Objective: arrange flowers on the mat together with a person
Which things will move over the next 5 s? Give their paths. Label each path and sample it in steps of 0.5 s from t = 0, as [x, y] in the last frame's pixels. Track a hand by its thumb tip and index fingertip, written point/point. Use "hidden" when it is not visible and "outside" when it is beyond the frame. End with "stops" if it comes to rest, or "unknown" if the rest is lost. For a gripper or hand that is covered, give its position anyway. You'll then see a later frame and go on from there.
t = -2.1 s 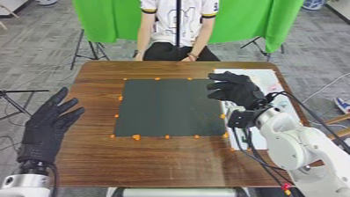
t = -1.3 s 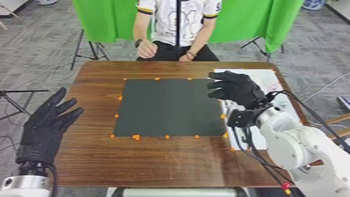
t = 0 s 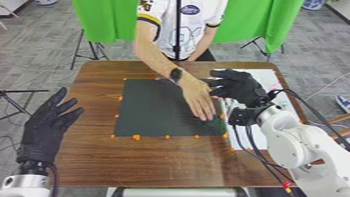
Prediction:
bright green leafy sprig: [212, 119] [144, 115] [140, 119] stops
right black-gloved robot hand: [229, 70]/[211, 73] [229, 70]/[211, 73] [229, 70]/[211, 73] [230, 70]/[212, 74] [232, 71]/[215, 75] [259, 86]/[244, 89] [284, 107]/[270, 108] [291, 121]/[281, 123] [291, 130]/[284, 135] [290, 132]/[284, 137] [288, 131]/[283, 136]
human hand (with watch) on the left: [215, 111]/[211, 119] [159, 98]/[148, 111] [152, 103]/[143, 115] [151, 90]/[144, 100] [148, 60]/[143, 65] [147, 61]/[142, 66] stops

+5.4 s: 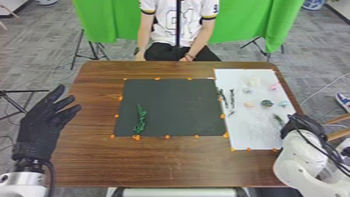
olive green branching sprig: [286, 125] [276, 111] [211, 81] [191, 96] [171, 112] [161, 119] stops
left black-gloved robot hand: [42, 101]/[63, 86] [37, 101]/[59, 84] [36, 98]/[59, 82] [41, 94]/[64, 78] [46, 89]/[70, 74] [49, 87]/[74, 72] [48, 88]/[73, 73] [39, 92]/[62, 76] [31, 95]/[53, 79] [27, 98]/[48, 82] [25, 100]/[45, 84]
right black-gloved robot hand: [286, 130]/[282, 135] [278, 116]/[274, 120] [211, 84]/[206, 89] [192, 97]/[189, 101] [174, 109]/[172, 113] [165, 113]/[164, 118] [164, 107]/[158, 117] [180, 88]/[164, 99] [204, 73]/[184, 83] [225, 67]/[206, 75] [242, 62]/[224, 68]
human hand (with watch) on the left: [145, 61]/[141, 66] [145, 61]/[141, 66] [147, 61]/[142, 66] [147, 62]/[142, 66] [147, 63]/[143, 67] [147, 64]/[143, 68] [147, 64]/[143, 68] [147, 64]/[143, 68] [169, 72]/[164, 77] [205, 86]/[201, 91] [234, 97]/[230, 102]

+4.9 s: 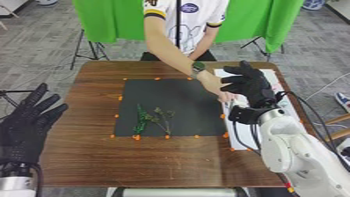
dark green forked sprig: [227, 102] [227, 102] [205, 111] [194, 117] stops
left black-gloved robot hand: [24, 101]/[44, 85] [27, 99]/[49, 82] [31, 100]/[52, 84] [33, 101]/[54, 85] [31, 101]/[52, 84] [29, 101]/[51, 85] [28, 100]/[50, 84] [28, 100]/[49, 83] [26, 98]/[48, 81] [26, 97]/[49, 80] [21, 94]/[45, 76]
right black-gloved robot hand: [242, 62]/[224, 68] [242, 62]/[224, 69] [240, 67]/[221, 73] [239, 70]/[220, 76] [239, 70]/[220, 77] [238, 72]/[221, 78] [247, 80]/[233, 82] [254, 88]/[240, 90] [253, 98]/[241, 103] [250, 103]/[243, 108] [243, 103]/[238, 106]
human hand (with watch) on the left: [234, 96]/[230, 102] [234, 98]/[230, 102] [208, 107]/[205, 114] [193, 115]/[190, 124] [195, 115]/[190, 122] [159, 47]/[154, 54] [146, 51]/[141, 56] [143, 62]/[139, 66] stops

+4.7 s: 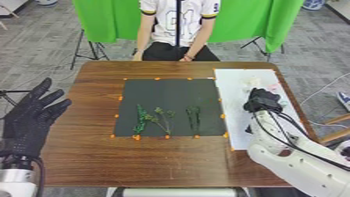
peach flower: hidden hidden [182, 95] [142, 91] hidden hidden hidden hidden hidden [133, 122] [133, 122]
left black-gloved robot hand: [27, 96]/[49, 79] [17, 92]/[42, 73] [6, 83]/[34, 62] [5, 69]/[34, 46] [9, 58]/[40, 35] [14, 60]/[44, 37] [16, 60]/[46, 39] [16, 61]/[46, 40] [15, 63]/[45, 41] [14, 64]/[44, 42] [11, 78]/[38, 58]
right black-gloved robot hand: [249, 105]/[244, 108] [239, 101]/[234, 105] [184, 95]/[181, 99] [136, 96]/[133, 100] [124, 104]/[122, 110] [127, 109]/[124, 114] [127, 111]/[125, 116] [127, 111]/[123, 114] [126, 108]/[120, 106] [125, 106]/[117, 98] [162, 87]/[152, 85]

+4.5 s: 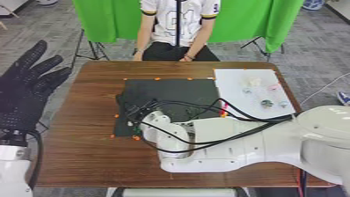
dark blue flower: [267, 103] hidden hidden hidden [267, 103] [267, 103] hidden [176, 83] [139, 98] [139, 101] [139, 102]
left black-gloved robot hand: [14, 64]/[44, 42] [11, 78]/[38, 58] [8, 91]/[31, 75] [13, 103]/[35, 87] [14, 104]/[36, 88] [14, 104]/[36, 88] [15, 103]/[37, 87] stops
right black-gloved robot hand: [125, 106]/[117, 98] [162, 87]/[152, 85] [199, 68]/[186, 72] [222, 70]/[207, 75] [226, 72]/[211, 78] [226, 72]/[210, 78] [226, 72]/[210, 78] [225, 72]/[210, 78] [225, 72]/[210, 78] [225, 72]/[210, 79] [227, 71]/[212, 77]
human hand (with watch) on the left: [142, 62]/[137, 66] [143, 62]/[138, 66] [144, 61]/[139, 66] [150, 58]/[146, 63] [192, 56]/[192, 62] [265, 93]/[262, 100] [263, 94]/[260, 101] [199, 82]/[197, 89] [141, 86]/[137, 95] [140, 70]/[133, 76] [144, 64]/[137, 68]

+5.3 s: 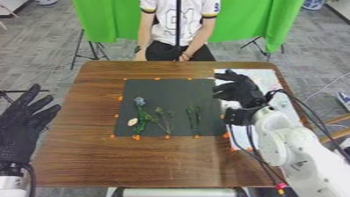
light teal flower: [283, 104] hidden hidden hidden hidden hidden hidden [258, 90] [197, 79] [156, 94] hidden
left black-gloved robot hand: [15, 102]/[38, 85] [15, 101]/[37, 85] [14, 101]/[37, 85] [15, 102]/[38, 85] [15, 101]/[38, 85] [15, 100]/[38, 84] [15, 100]/[37, 84] [11, 101]/[33, 84] [5, 100]/[25, 84] [12, 95]/[34, 79] [13, 93]/[36, 77]
right black-gloved robot hand: [229, 71]/[214, 76] [257, 72]/[244, 74] [276, 78]/[264, 80] [279, 91]/[271, 94] [280, 98]/[275, 103] [279, 99]/[275, 103] [278, 97]/[274, 101] [262, 88]/[259, 92] [202, 78]/[199, 83] [159, 92]/[158, 98] [155, 97]/[155, 103]

